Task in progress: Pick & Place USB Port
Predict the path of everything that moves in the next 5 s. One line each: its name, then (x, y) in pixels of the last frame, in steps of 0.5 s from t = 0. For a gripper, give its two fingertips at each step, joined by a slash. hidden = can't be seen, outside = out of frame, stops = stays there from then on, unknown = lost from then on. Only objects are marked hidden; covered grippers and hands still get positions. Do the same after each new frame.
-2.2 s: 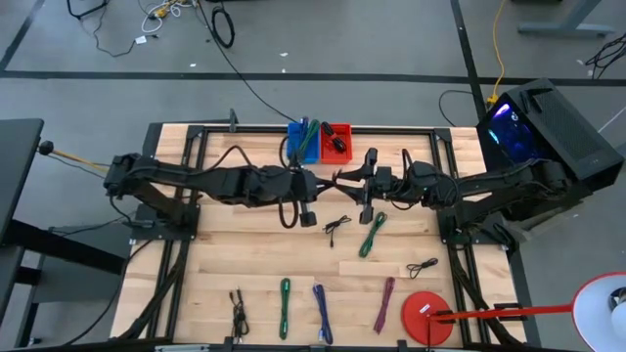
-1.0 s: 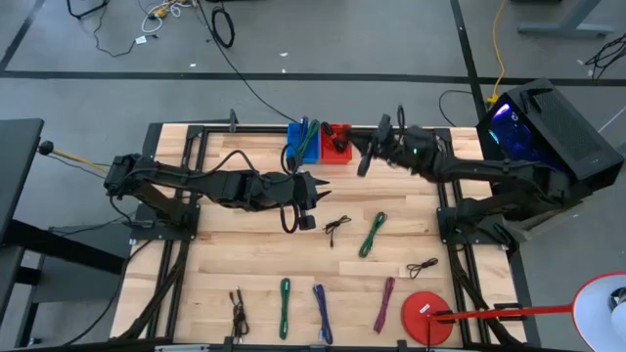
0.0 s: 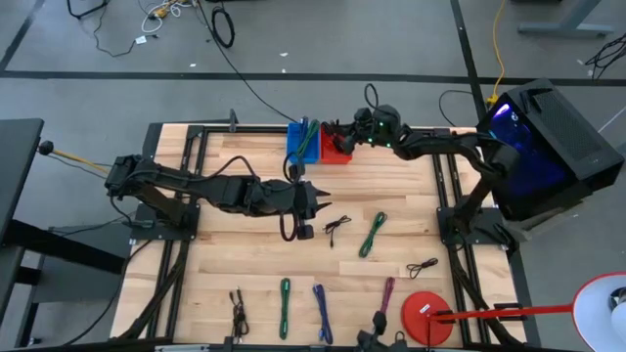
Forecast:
black USB cable: (335, 127) (336, 132) (335, 137) (333, 140) stops
thin black USB cable: (336, 227) (336, 227) (336, 227) (336, 227) (336, 227) (336, 227) (336, 227) (336, 227) (337, 227) (335, 219) (330, 201)
robot's left gripper: (331, 194)/(332, 202) (331, 194)/(332, 202) (331, 194)/(332, 202) (331, 194)/(332, 202) (319, 207)/(320, 215) (323, 220)/(324, 227) (329, 223)/(329, 229) (331, 225)/(332, 231) (332, 226)/(334, 231) (329, 228)/(329, 228) (321, 198)/(321, 199)
robot's right gripper: (335, 129)/(335, 129) (338, 132)/(338, 132) (338, 136)/(338, 135) (335, 136)/(339, 133) (321, 157)/(323, 152) (319, 180)/(319, 173) (341, 205)/(342, 196) stops

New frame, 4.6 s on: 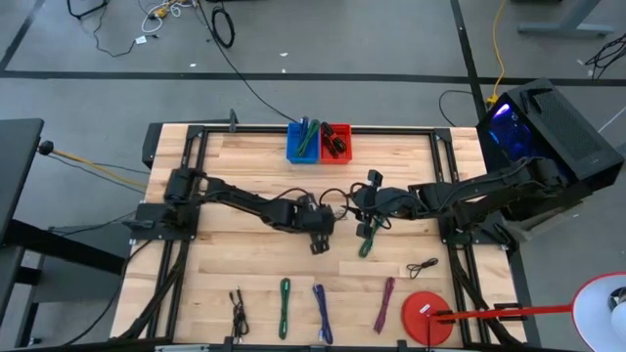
thin black USB cable: (335, 217) (329, 198) (324, 178) (327, 178) (326, 176) (324, 170) (333, 147) (343, 120) (333, 122) (335, 128) (335, 135)
robot's left gripper: (326, 223)/(326, 224) (318, 191)/(319, 191) (316, 186)/(316, 186) (321, 185)/(322, 185) (321, 185)/(321, 185) (319, 185)/(322, 190) (316, 187)/(319, 193) (319, 188)/(322, 194) (322, 198)/(324, 204) stops
robot's right gripper: (342, 206)/(344, 196) (340, 205)/(343, 196) (330, 190)/(333, 181) (324, 184)/(326, 174) (322, 176)/(324, 170) (323, 170)/(323, 170) (332, 143)/(332, 143) (342, 119)/(342, 119) (332, 120)/(332, 120) (335, 127)/(335, 127) (331, 135)/(331, 135)

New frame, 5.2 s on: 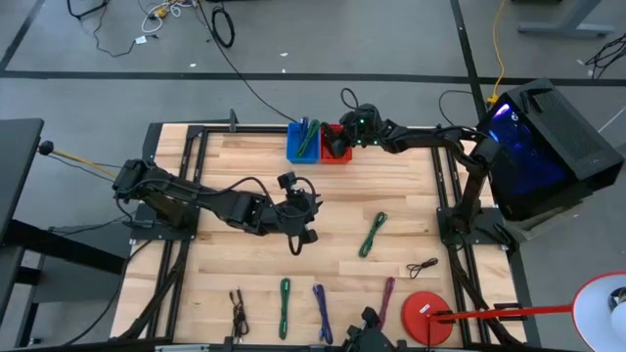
robot's right gripper: (331, 136)/(331, 136) (331, 135)/(333, 133) (334, 127)/(340, 123) (331, 130)/(337, 126) (340, 154)/(343, 147) (374, 198)/(377, 190) (382, 206)/(386, 199) (380, 210)/(385, 203) (381, 214)/(385, 207) stops

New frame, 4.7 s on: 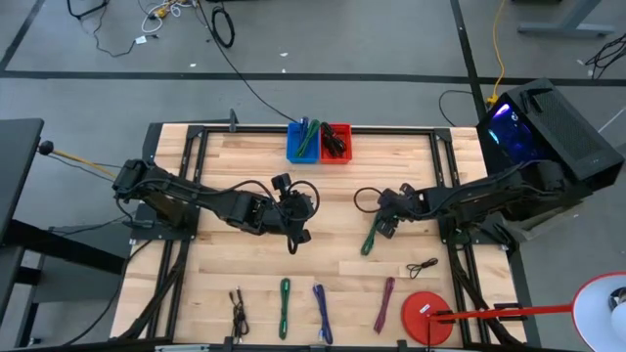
green cable bundle: (373, 233) (380, 235) (379, 224) (369, 197) (366, 178) (364, 172) (358, 171) (356, 170) (353, 172) (354, 178) (355, 180)
robot's left gripper: (311, 197)/(313, 203) (311, 197)/(313, 203) (311, 197)/(313, 203) (335, 195)/(336, 201) (355, 173)/(355, 179) (356, 172)/(355, 179) (356, 174)/(354, 180) (355, 169)/(354, 176) (355, 173)/(354, 180) (354, 183)/(353, 189) (355, 179)/(352, 191)
robot's right gripper: (380, 214)/(384, 207) (380, 211)/(380, 211) (372, 204)/(372, 204) (362, 168)/(362, 168) (365, 151)/(365, 151) (360, 146)/(360, 146) (353, 148)/(353, 148) (353, 146)/(353, 146) (346, 150)/(346, 150) stops

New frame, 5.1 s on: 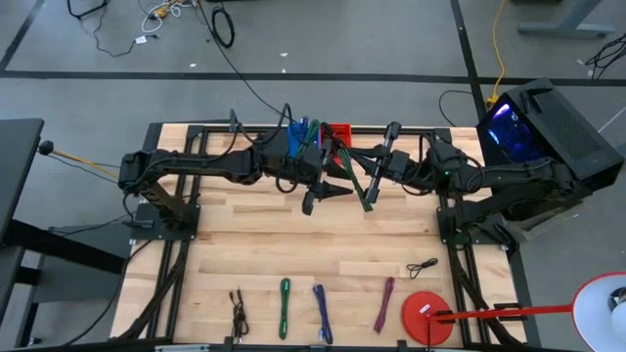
green cable bundle: (355, 180) (350, 179) (346, 169) (334, 148) (313, 129) (307, 129) (304, 135) stops
robot's left gripper: (355, 179)/(352, 192) (356, 171)/(354, 184) (355, 172)/(355, 174) (338, 154)/(338, 155) (317, 125)/(318, 126) (311, 121)/(312, 122) (304, 127)/(305, 128) (301, 134)/(301, 135) (298, 131)/(302, 133) (302, 127)/(309, 132) (266, 191)/(270, 200)
robot's right gripper: (345, 149)/(345, 149) (343, 152)/(343, 152) (342, 152)/(342, 152) (359, 140)/(360, 137) (355, 182)/(356, 176) (343, 216)/(343, 209) stops

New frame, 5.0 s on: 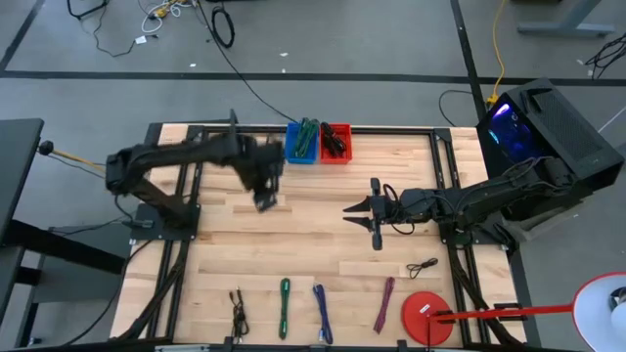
robot's left gripper: (266, 191)/(270, 200) (246, 244)/(254, 253) (225, 286)/(235, 290) (231, 311)/(241, 315) (233, 323)/(244, 326) (233, 320)/(244, 323) (233, 323)/(241, 325) (232, 325)/(239, 326) (233, 324)/(235, 325) (217, 302)/(219, 303) (230, 265)/(231, 265)

